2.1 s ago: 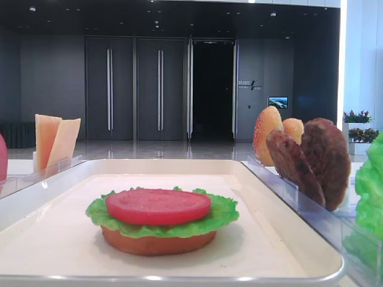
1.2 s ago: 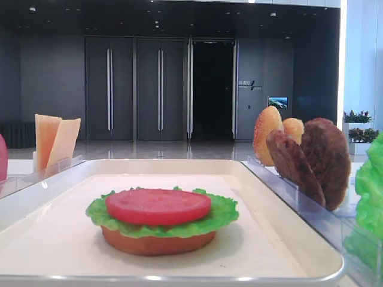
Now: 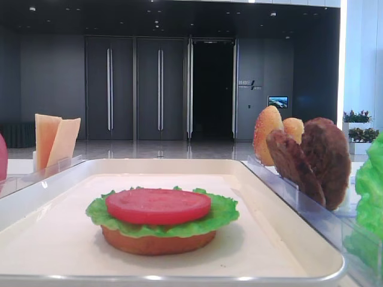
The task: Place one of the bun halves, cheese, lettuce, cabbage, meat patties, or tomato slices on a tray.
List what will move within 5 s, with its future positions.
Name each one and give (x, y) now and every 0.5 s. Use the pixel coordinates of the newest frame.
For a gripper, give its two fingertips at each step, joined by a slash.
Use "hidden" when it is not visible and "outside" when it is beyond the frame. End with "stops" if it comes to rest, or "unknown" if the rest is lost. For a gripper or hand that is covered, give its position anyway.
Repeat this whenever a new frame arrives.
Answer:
robot's right gripper: outside outside outside/(347, 4) (263, 29)/(298, 35) (243, 66)/(286, 71) (248, 98)/(291, 100) (245, 122)/(286, 123) (257, 133)/(298, 132) (266, 143)/(306, 141) (264, 156)/(304, 152) (264, 167)/(303, 162)

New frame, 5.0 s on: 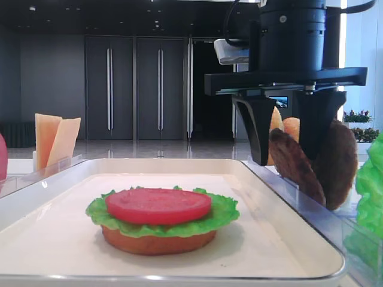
brown meat patty: (296, 168) (286, 143) (277, 118) (248, 90) (154, 48) (118, 25) (116, 43) (123, 80) (133, 122) (137, 139) (140, 149)
robot's right gripper: (265, 167)/(303, 162) (290, 167)/(302, 165) (292, 135)/(303, 134) (248, 90)/(261, 91) (128, 33)/(143, 46) (123, 20)/(132, 36) (122, 32)/(130, 48) (132, 84)/(140, 98) (145, 116)/(155, 128) (141, 126)/(151, 137) (141, 133)/(152, 144)

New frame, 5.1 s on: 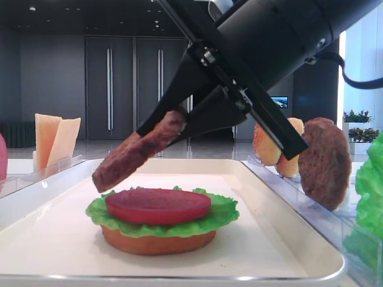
brown meat patty: (140, 151) (152, 160) (153, 162) (154, 164) (160, 166) (165, 180) (169, 190) stops
robot's right gripper: (142, 134)/(152, 145) (154, 142)/(164, 151) (151, 141)/(169, 157) (143, 152)/(172, 172) (156, 149)/(188, 168) (175, 110)/(206, 127) (184, 30)/(213, 52) (306, 80)/(335, 91) outside stops

